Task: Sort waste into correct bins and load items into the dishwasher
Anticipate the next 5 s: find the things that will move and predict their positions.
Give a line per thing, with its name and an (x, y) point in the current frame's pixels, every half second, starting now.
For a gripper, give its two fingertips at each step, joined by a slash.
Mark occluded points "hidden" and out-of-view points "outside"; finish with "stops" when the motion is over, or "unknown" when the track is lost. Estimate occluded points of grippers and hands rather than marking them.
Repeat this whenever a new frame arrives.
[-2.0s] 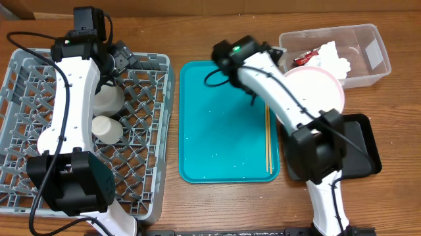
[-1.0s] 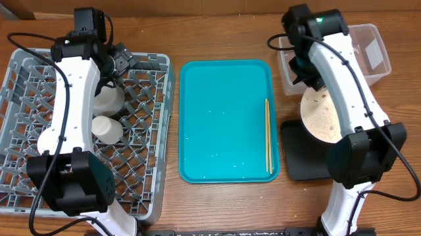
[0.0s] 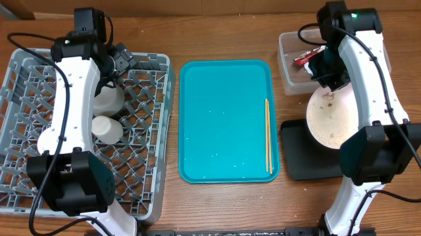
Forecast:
pink plate: (337, 116) (333, 119) (326, 123) (322, 122) (323, 123) (323, 123) (322, 121) (324, 119) (322, 113) (295, 95) (264, 72)
white rice: (334, 123) (330, 134) (325, 145) (322, 143) (328, 151) stops
robot's right gripper: (325, 87)/(325, 87) (326, 88)/(326, 88) (318, 93)/(318, 93) (318, 92)/(318, 92) (323, 94)/(323, 94) (331, 96)/(331, 96) (331, 92)/(331, 92) (334, 90)/(334, 90) (333, 86)/(333, 86) (309, 72)/(309, 72) (277, 54)/(277, 54)

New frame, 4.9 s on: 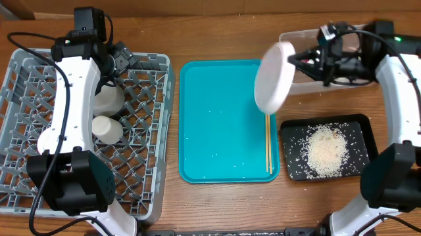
pink plate: (274, 78) (223, 49) (171, 56) (165, 58) (159, 61) (155, 68) (151, 76) (148, 80) stops
robot's left gripper: (102, 84)/(128, 63) (102, 84)/(127, 61) (102, 85)/(128, 63) (94, 92)/(118, 68) (69, 106)/(88, 78) (69, 107)/(89, 79) (70, 108)/(90, 80) (112, 76)/(135, 62) (178, 62)/(205, 65) (233, 95)/(254, 97) (262, 100)/(284, 110)
robot's right gripper: (286, 61)/(286, 61) (224, 38)/(224, 38) (169, 47)/(169, 47) (161, 50)/(161, 50) (154, 53)/(154, 53) (146, 63)/(154, 67) (156, 53)/(172, 59) (250, 8)/(276, 23) (325, 11)/(348, 36) stops

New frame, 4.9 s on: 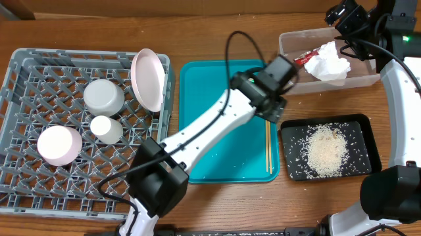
wooden chopstick: (266, 135) (266, 135) (266, 135) (264, 135) (261, 136) (237, 133) (200, 132) (190, 134) stops
wooden chopstick: (270, 137) (270, 137) (270, 137) (267, 138) (265, 138) (241, 135) (216, 130) (216, 130) (216, 130) (212, 130) (195, 126)
robot's left gripper: (255, 101)/(277, 110) (259, 109)/(274, 115) (259, 112)/(270, 116) (261, 107)/(274, 113) (255, 106)/(263, 110) (238, 105)/(245, 107) (199, 91)/(207, 91) (197, 99)/(217, 99) (210, 117)/(221, 116) (213, 120)/(213, 120) (206, 96)/(206, 96)

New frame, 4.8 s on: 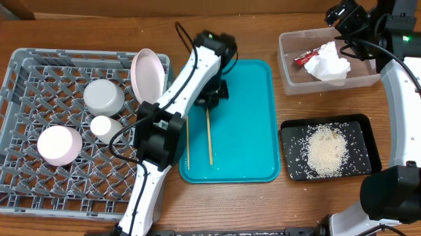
wooden chopstick: (187, 134) (187, 134) (187, 134) (187, 134) (187, 134) (187, 134) (187, 134) (187, 134) (187, 134) (189, 129) (193, 122)
wooden chopstick: (209, 129) (167, 119) (126, 109) (120, 116) (135, 124) (144, 126) (144, 126) (144, 126) (144, 126) hidden hidden
robot's left gripper: (208, 108)/(208, 108) (178, 76)/(178, 76) (110, 65)/(110, 65) (120, 90)/(120, 90) (111, 99)/(144, 94) (111, 82)/(139, 75) (178, 91)/(198, 91) (185, 119)/(201, 117) (186, 122)/(199, 119) (185, 126)/(196, 124) (190, 126)/(190, 126)

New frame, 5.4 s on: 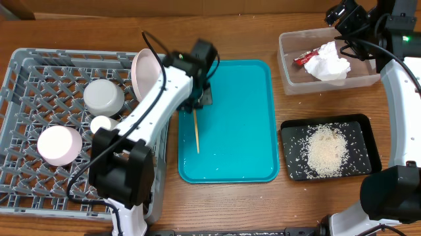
wooden chopstick: (195, 117) (150, 92) (111, 87) (125, 90) (139, 111) (143, 117) stops
robot's left gripper: (194, 104)/(194, 104) (146, 72)/(146, 72) (113, 70)/(113, 70) (129, 82)/(129, 82) (127, 88)/(144, 86) (120, 89)/(140, 85) (68, 93)/(106, 77) (30, 109)/(56, 74) (37, 108)/(57, 73) stops
robot's right gripper: (328, 12)/(351, 37) (328, 12)/(351, 37) (328, 12)/(351, 37) (328, 12)/(351, 37) (328, 12)/(351, 37) (328, 12)/(351, 37) (328, 12)/(351, 37) (328, 12)/(351, 37) (328, 12)/(351, 37) (308, 31)/(330, 53) (324, 57)/(354, 79)

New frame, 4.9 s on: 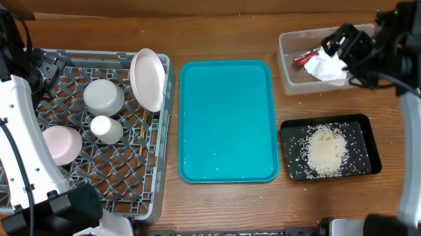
robot's right gripper: (323, 47)/(351, 69) (323, 95)/(358, 116) (323, 104)/(359, 125) (319, 88)/(358, 102) (302, 112)/(334, 118) (301, 133)/(331, 133) (303, 131)/(335, 126) (307, 132)/(341, 131) stops

